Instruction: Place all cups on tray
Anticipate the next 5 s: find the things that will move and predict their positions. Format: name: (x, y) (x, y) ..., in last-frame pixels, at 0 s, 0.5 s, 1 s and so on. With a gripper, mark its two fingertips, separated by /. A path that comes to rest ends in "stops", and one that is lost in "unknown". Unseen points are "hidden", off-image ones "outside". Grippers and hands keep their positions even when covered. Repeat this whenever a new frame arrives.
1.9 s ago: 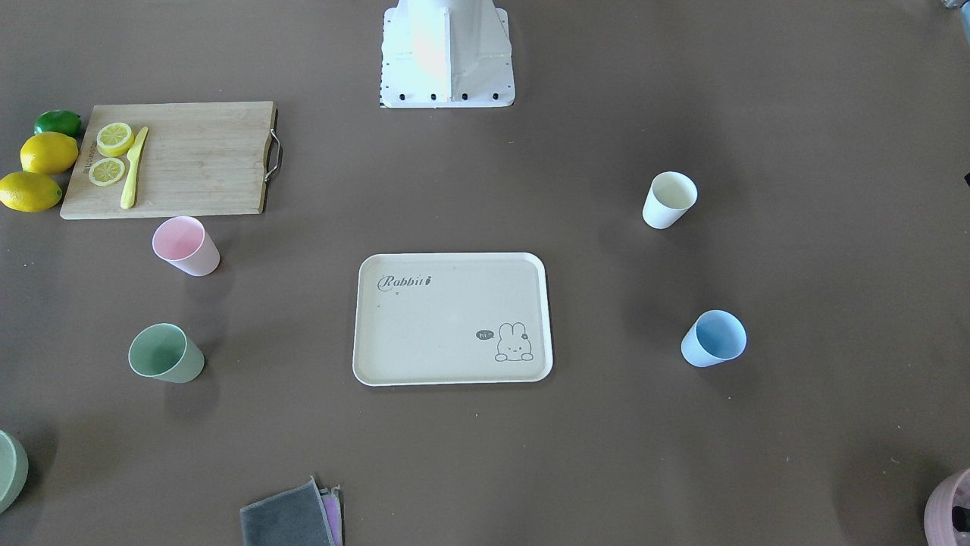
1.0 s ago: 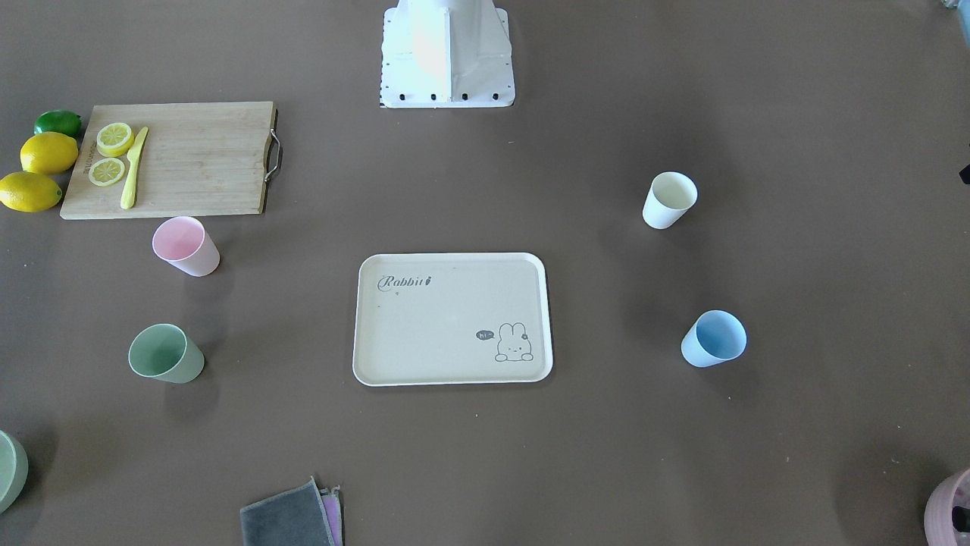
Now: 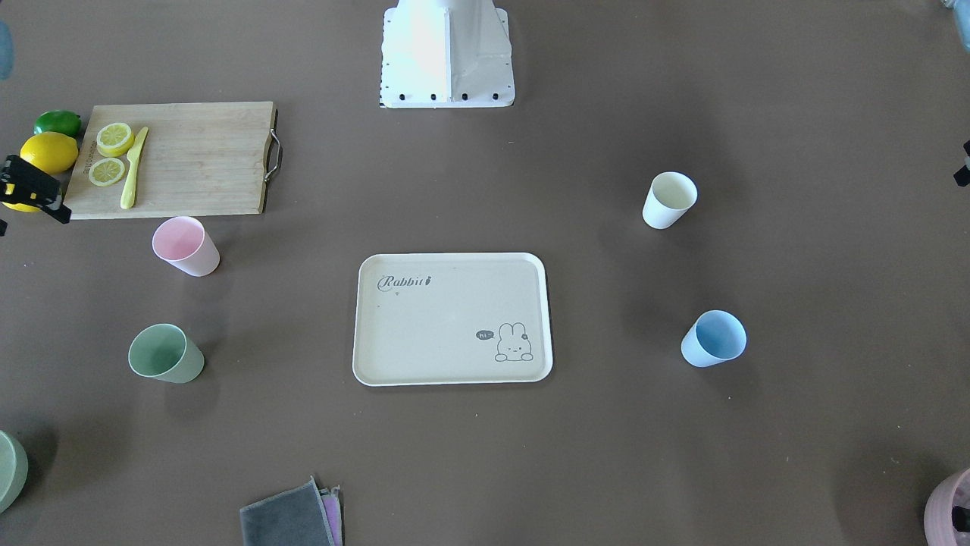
pink cup: (186, 246) (186, 246) (186, 246) (193, 245) (204, 244) (260, 257) (346, 278) (365, 285) (379, 291) stops
cream cup: (668, 200) (668, 200) (668, 200) (668, 200) (668, 200) (668, 200) (668, 200) (668, 200) (668, 200) (628, 222) (588, 243)
robot's left gripper: outside/(959, 184) outside/(960, 185) outside/(961, 188) outside/(963, 190) outside/(929, 201) (856, 207)/(801, 203) (765, 198)/(714, 191) (724, 203)/(679, 194) (706, 208)/(670, 202) (671, 208)/(668, 207) (624, 234)/(622, 234)
robot's right gripper: (68, 219)/(8, 231) (146, 223)/(91, 235) (171, 244)/(118, 256) (181, 242)/(135, 252) (173, 246)/(167, 247) (252, 262)/(250, 262) (328, 283)/(326, 283) (353, 285)/(350, 286) (371, 288)/(329, 292) (276, 311)/(220, 313) (158, 340)/(99, 342)

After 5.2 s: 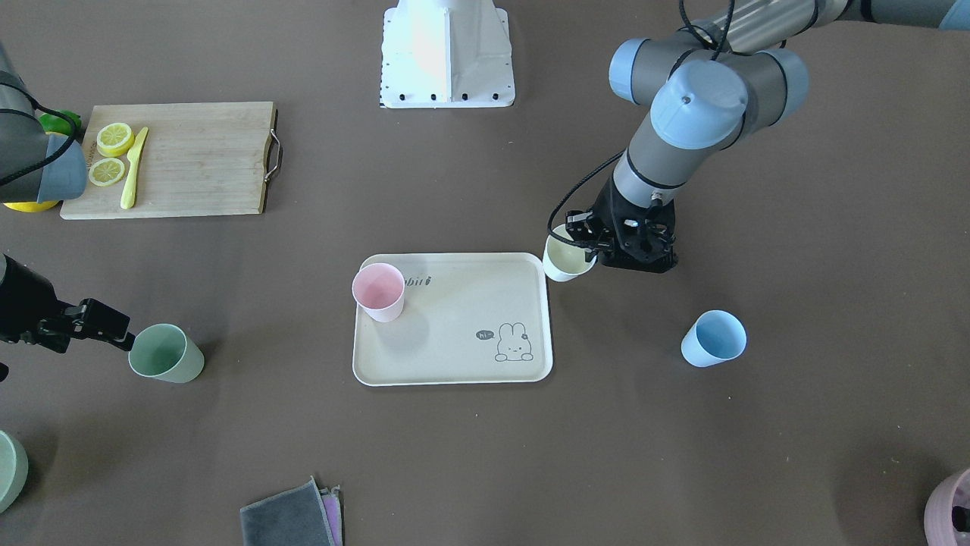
cream cup: (568, 253) (550, 267) (531, 281) (517, 291) stops
green cup: (165, 353) (165, 353) (165, 353) (181, 352) (247, 347) (307, 342) (354, 338) (365, 339) stops
blue cup: (714, 338) (714, 338) (714, 338) (714, 338) (714, 338) (714, 338) (714, 338) (698, 339) (668, 340) (599, 340) (530, 340)
robot's left gripper: (589, 257)/(588, 257) (541, 287)/(539, 287) (543, 291)/(511, 287) (598, 299)/(539, 291) (749, 325)/(688, 311) (782, 339)/(723, 329) (769, 341)/(716, 333) (742, 342)/(719, 339) (688, 345)/(687, 345) (578, 330)/(577, 330) (534, 337)/(532, 337)
robot's right gripper: (132, 345)/(71, 347) (146, 343)/(85, 345) (158, 347)/(101, 348) (154, 350)/(147, 350) (210, 352)/(208, 352) (299, 344)/(298, 344) (337, 338)/(333, 339) (349, 339)/(295, 343) (293, 347)/(231, 351) (207, 354)/(145, 361) (155, 346)/(92, 353)

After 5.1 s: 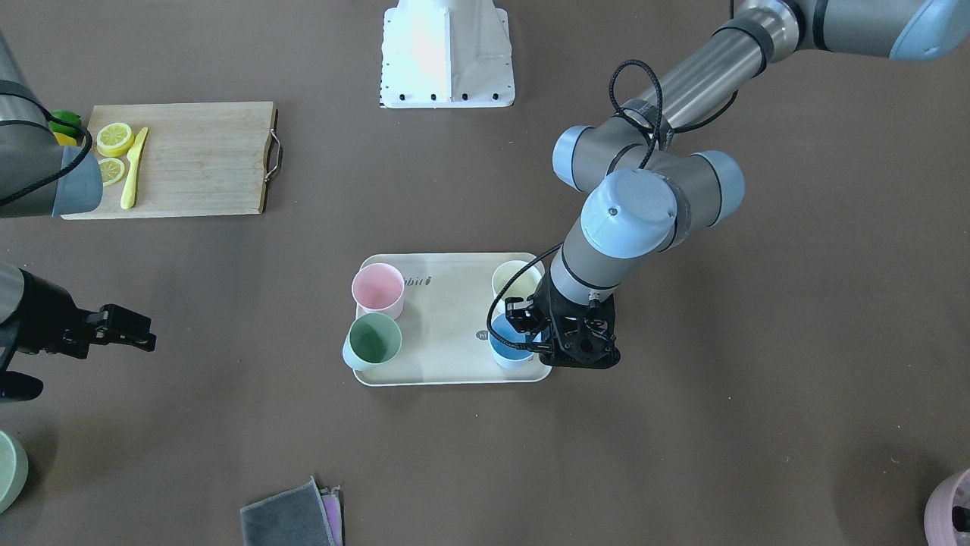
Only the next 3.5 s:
robot's left gripper: (535, 339)/(528, 338) (643, 350)/(586, 342) (824, 332)/(763, 318) outside/(906, 280) outside/(942, 233) outside/(949, 201) stops
robot's right gripper: (152, 344)/(89, 351) (121, 331)/(59, 337) (5, 308)/outside outside stops

